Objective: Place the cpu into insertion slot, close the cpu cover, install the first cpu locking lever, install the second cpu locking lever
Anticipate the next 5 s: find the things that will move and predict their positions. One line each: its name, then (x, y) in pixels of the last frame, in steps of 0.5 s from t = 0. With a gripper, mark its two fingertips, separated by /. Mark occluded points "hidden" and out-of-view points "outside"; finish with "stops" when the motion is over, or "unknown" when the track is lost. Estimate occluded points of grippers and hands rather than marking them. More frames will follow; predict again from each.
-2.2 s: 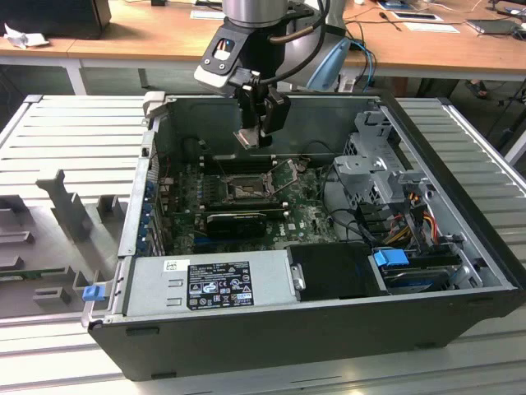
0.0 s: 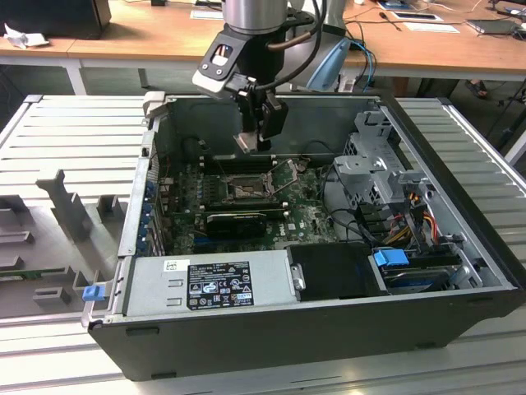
silver CPU chip: (251, 142) (251, 144) (251, 145) (251, 146) (251, 148) (251, 149) (251, 151) (251, 152) stops
gripper: (262, 151)/(250, 135) (262, 153)/(250, 137) (261, 155)/(250, 139) (261, 156)/(250, 140) (261, 158)/(250, 141) (261, 159)/(250, 142) (261, 160)/(250, 144) (261, 161)/(249, 145) stops

